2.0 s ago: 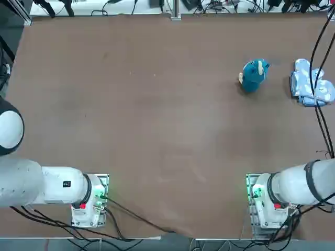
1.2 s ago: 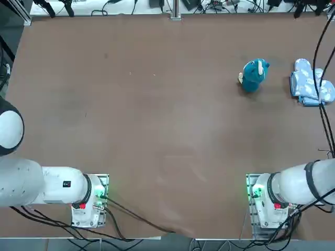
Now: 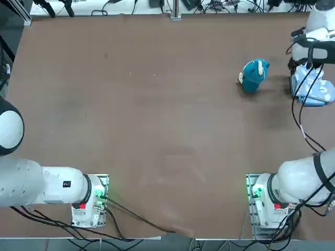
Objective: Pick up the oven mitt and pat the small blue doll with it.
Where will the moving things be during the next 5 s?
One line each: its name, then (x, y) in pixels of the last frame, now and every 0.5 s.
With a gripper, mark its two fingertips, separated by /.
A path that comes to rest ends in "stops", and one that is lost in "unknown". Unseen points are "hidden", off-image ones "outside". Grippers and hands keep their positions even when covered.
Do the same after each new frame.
light blue patterned oven mitt: (312, 86) (312, 86) (313, 87) (313, 87) (315, 87) (312, 84) (307, 74) (300, 67) (291, 61) (279, 56) (273, 51)
right gripper: (293, 74)/(311, 71) (292, 85)/(309, 82) (295, 86)/(306, 83) (297, 86)/(304, 85) (299, 85)/(303, 85) (304, 75)/(307, 75) (307, 61)/(310, 61) (304, 48)/(307, 49) (295, 42)/(298, 43) (283, 38)/(286, 39) (277, 34)/(281, 35)

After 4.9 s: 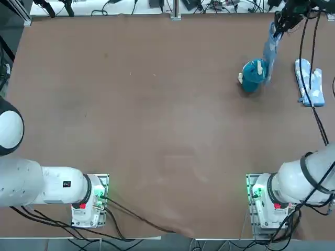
light blue patterned oven mitt: (271, 52) (280, 46) (281, 54) (276, 58) (272, 53) (283, 50) (282, 55) (273, 55) (279, 51) (307, 50) (329, 55)
right gripper: (275, 35)/(278, 36) (285, 30)/(288, 32) (287, 36)/(291, 38) (279, 39)/(283, 41) (275, 35)/(278, 36) (286, 33)/(290, 35) (286, 36)/(289, 38) (276, 36)/(280, 38) (283, 32)/(287, 33) (311, 30)/(315, 31) (331, 36)/(334, 37)

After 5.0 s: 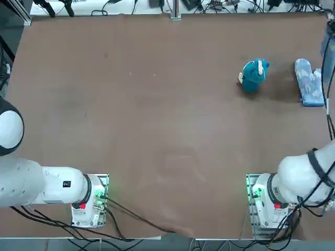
light blue patterned oven mitt: (329, 55) hidden (332, 85) (324, 86) (318, 87) (315, 87) stops
right gripper: (331, 36)/(334, 37) outside (328, 75)/(331, 75) (315, 76)/(318, 76) (306, 81)/(309, 80) (295, 81)/(308, 77) (289, 59)/(308, 54) (290, 32)/(309, 27) outside outside outside

